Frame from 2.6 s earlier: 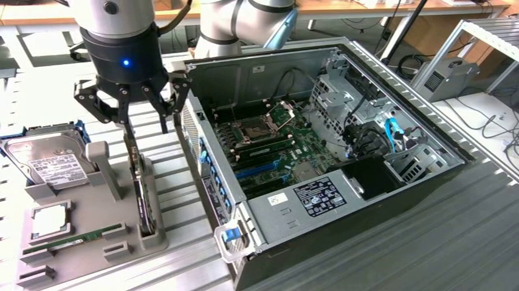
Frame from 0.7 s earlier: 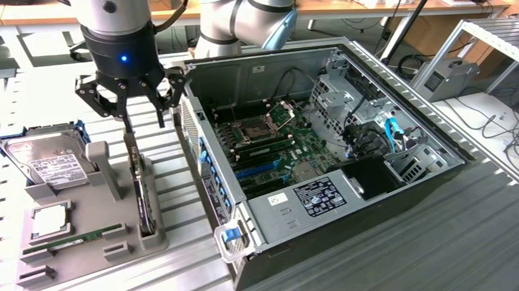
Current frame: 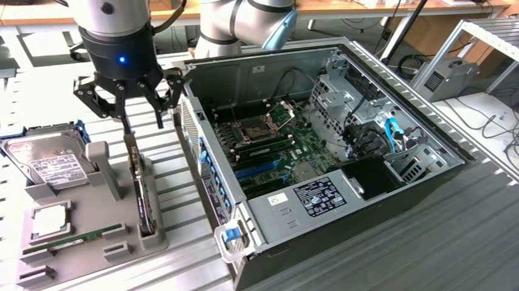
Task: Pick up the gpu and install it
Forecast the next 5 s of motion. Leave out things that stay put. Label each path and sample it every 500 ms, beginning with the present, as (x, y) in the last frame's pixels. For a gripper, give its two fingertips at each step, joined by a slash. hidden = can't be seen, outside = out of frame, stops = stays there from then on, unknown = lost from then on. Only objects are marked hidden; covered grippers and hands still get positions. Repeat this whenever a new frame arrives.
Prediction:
gripper: (159, 126)/(130, 131) (158, 128)/(128, 133) (156, 131)/(127, 136) (156, 135)/(127, 140) (157, 139)/(127, 144) (158, 143)/(127, 149) (159, 147)/(128, 153) (160, 153)/(129, 159) (161, 158)/(130, 164) (162, 166)/(131, 172) (159, 169)/(128, 176)

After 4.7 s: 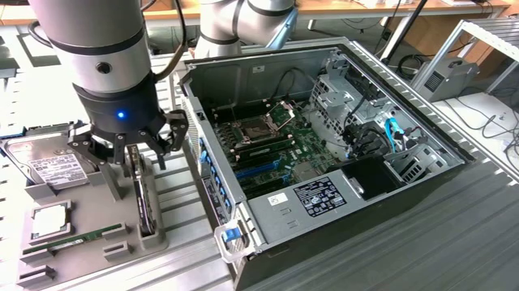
gripper: (162, 167)/(131, 174) (157, 171)/(126, 178) (155, 174)/(124, 180) (155, 173)/(124, 180) stops

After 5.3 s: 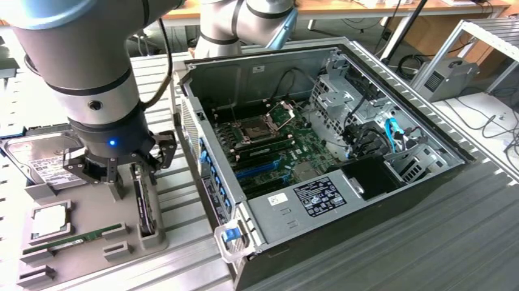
gripper: (153, 183)/(124, 190) (155, 190)/(127, 198) (154, 190)/(127, 197) (154, 190)/(127, 197) (154, 190)/(127, 197) (154, 190)/(127, 197) (146, 192)/(136, 195) stops

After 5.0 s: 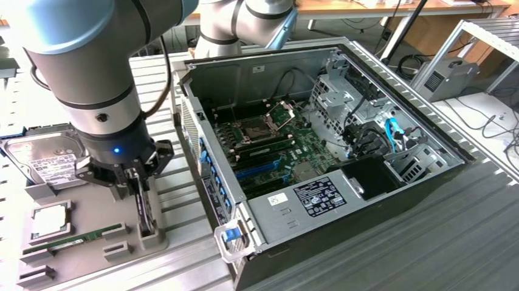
graphics card: (140, 189) (140, 188) (139, 186) (138, 184) (138, 183) (137, 181) (137, 180) (136, 179) (136, 177) stops
gripper: (145, 188)/(135, 191) (144, 187)/(134, 189) (144, 184)/(133, 187) (143, 182)/(132, 185) (143, 180)/(132, 183) (142, 179)/(131, 182) (142, 178)/(131, 181) (141, 177)/(131, 180) (141, 176)/(130, 178) (140, 173)/(129, 176) (140, 172)/(129, 174)

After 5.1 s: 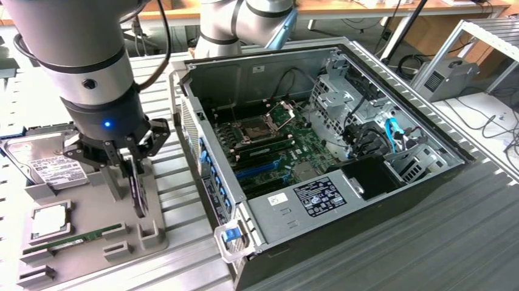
graphics card: (135, 174) (134, 172) (133, 171) (133, 169) (133, 168) (132, 166) (132, 164) (131, 162) (130, 161) stops
gripper: (140, 171)/(129, 174) (139, 170)/(128, 172) (139, 167)/(128, 170) (138, 166)/(127, 169) (138, 164)/(126, 167) (137, 162)/(126, 165) (136, 160)/(125, 163) (136, 158)/(124, 161) (135, 156)/(124, 158) (134, 154)/(123, 156) (134, 152)/(122, 154)

